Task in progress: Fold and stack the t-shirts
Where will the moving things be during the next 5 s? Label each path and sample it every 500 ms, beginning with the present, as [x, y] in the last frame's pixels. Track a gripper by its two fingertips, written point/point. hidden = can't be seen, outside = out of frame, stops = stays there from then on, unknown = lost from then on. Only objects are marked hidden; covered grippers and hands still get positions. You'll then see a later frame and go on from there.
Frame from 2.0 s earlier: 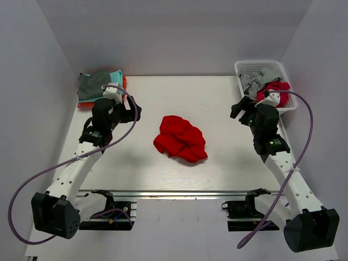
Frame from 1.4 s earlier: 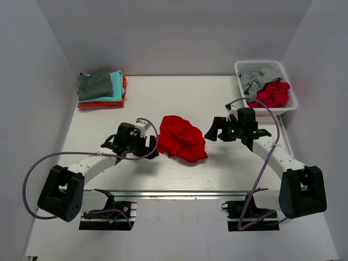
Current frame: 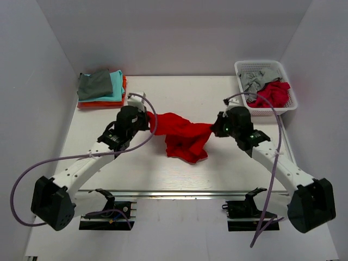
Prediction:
red t-shirt: [182, 135] [176, 128] [167, 121] [160, 118] [161, 144] [167, 146] stops
robot's left gripper: [149, 117]/[149, 117] [125, 83]/[125, 83] [95, 54]/[95, 54] [42, 52]/[42, 52] [104, 42]/[104, 42] [139, 79]/[139, 79] [131, 81]/[146, 80] [141, 105]/[157, 104] [145, 137]/[160, 135] [137, 135]/[152, 132] [127, 135]/[143, 133]
robot's right gripper: [212, 128]/[212, 128] [233, 86]/[233, 86] [246, 55]/[246, 55] [255, 91]/[255, 91] [213, 80]/[213, 80] [198, 96]/[198, 96] [194, 91]/[208, 87] [206, 121]/[221, 122] [208, 150]/[217, 151] [218, 150]/[218, 150] [242, 161]/[242, 161]

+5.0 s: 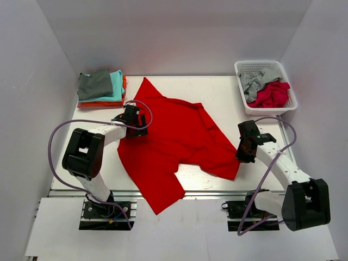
red t-shirt: [169, 144] [173, 145] [173, 145] [173, 145] [173, 145] [174, 145] [176, 143] [179, 137] [180, 133] stops
robot's left gripper: [127, 135]/[143, 133] [126, 128]/[142, 127] [135, 115]/[151, 115] [142, 119]/[156, 119] [142, 120]/[157, 119] [142, 119]/[156, 119] [141, 119]/[155, 119] [139, 117]/[154, 117] [139, 112]/[154, 113] [138, 117]/[153, 117] [138, 119]/[153, 118]
robot's right gripper: [241, 161]/[241, 161] [253, 161]/[253, 161] [234, 129]/[242, 131] [210, 125]/[218, 126] [210, 128]/[219, 130] [213, 129]/[214, 129] [219, 115]/[219, 115] [227, 84]/[227, 84] [220, 88]/[235, 86] [206, 104]/[221, 103] [213, 127]/[229, 129]

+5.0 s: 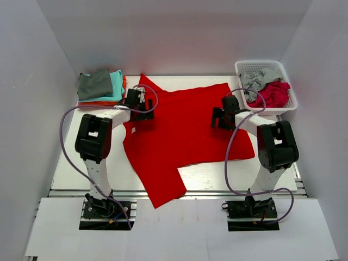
red t-shirt: [181, 132] [176, 120] [176, 120] [176, 120] [176, 120] [176, 120] [176, 120] [177, 120] [179, 125] [183, 124] [182, 118]
robot's left gripper: [138, 119]/[153, 117] [141, 99]/[154, 97] [143, 102]/[157, 102] [130, 154]/[144, 149] [127, 179]/[142, 171] [135, 178]/[140, 176] [137, 173]/[137, 173] [136, 169]/[136, 169] [136, 175]/[136, 175] [146, 148]/[146, 148] [147, 110]/[147, 110]
robot's right gripper: [213, 127]/[229, 129] [210, 125]/[224, 127] [210, 108]/[225, 111] [219, 125]/[234, 131] [221, 127]/[236, 133] [225, 132]/[240, 139] [229, 145]/[244, 152] [232, 152]/[240, 156] [239, 164]/[239, 164] [237, 157]/[237, 157] [239, 139]/[239, 139]

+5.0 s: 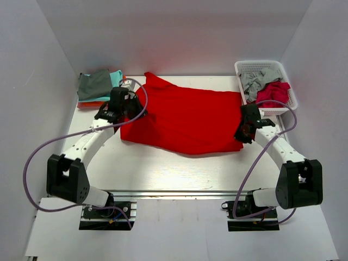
red t-shirt: [182, 118] [182, 113] [182, 111] [182, 111] [182, 111] [181, 111] [175, 121] [170, 138] [169, 143] stops
robot's left gripper: [147, 112]/[147, 112] [146, 95]/[146, 95] [148, 89]/[148, 89] [139, 87]/[153, 87] [138, 109]/[152, 107] [135, 117]/[149, 114] [130, 129]/[145, 125] [118, 157]/[134, 149] [132, 120]/[147, 118] [139, 134]/[142, 135] [143, 126]/[145, 127]
robot's right gripper: [238, 140]/[238, 140] [243, 131]/[243, 131] [242, 127]/[246, 129] [234, 126]/[246, 131] [218, 125]/[231, 129] [220, 120]/[232, 124] [221, 135]/[234, 139] [221, 152]/[236, 156] [218, 139]/[233, 143] [218, 142]/[233, 145] [219, 143]/[234, 146]

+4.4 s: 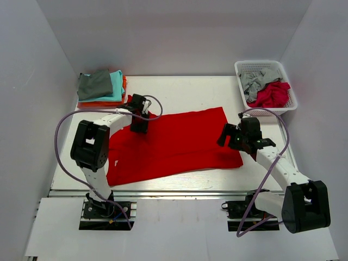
red t-shirt: [169, 143] [169, 143] [169, 143] [169, 143] [174, 140] [180, 136] [181, 136] [181, 135] [176, 144] [174, 147] [174, 147]
robot's left gripper: [139, 132]/[145, 133] [142, 129]/[142, 129] [134, 125]/[150, 126] [138, 122]/[154, 123] [152, 135]/[164, 137] [163, 128]/[171, 133] [159, 113]/[169, 118] [156, 126]/[166, 127] [146, 143]/[158, 143] [127, 107]/[143, 104] [129, 105]/[141, 102]
robot's right gripper: [218, 142]/[233, 145] [218, 142]/[234, 145] [219, 143]/[234, 146] [217, 142]/[232, 145] [217, 143]/[232, 145] [217, 143]/[232, 146] [215, 143]/[230, 146] [214, 144]/[228, 147] [211, 154]/[225, 155] [209, 123]/[224, 125] [209, 120]/[224, 122]

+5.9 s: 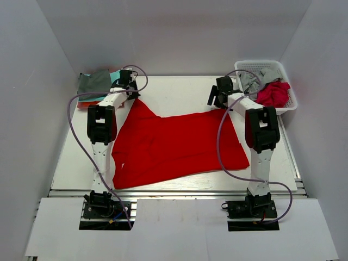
robot's left gripper: [137, 96]/[137, 96] [138, 88]/[138, 88] [136, 97]/[136, 97] [136, 94]/[136, 94] [136, 94]/[136, 94] [136, 96]/[136, 96] [129, 116]/[129, 116] [125, 141]/[125, 141] [123, 165]/[133, 160] [124, 153]/[139, 145] [137, 138]/[150, 132]
robot's right gripper: [212, 104]/[227, 108] [222, 106]/[222, 106] [226, 106]/[226, 106] [219, 102]/[226, 103] [222, 106]/[227, 108] [225, 109]/[225, 109] [233, 112]/[233, 112] [237, 117]/[237, 117] [238, 134]/[240, 135] [231, 132]/[247, 137] [210, 133]/[225, 136]

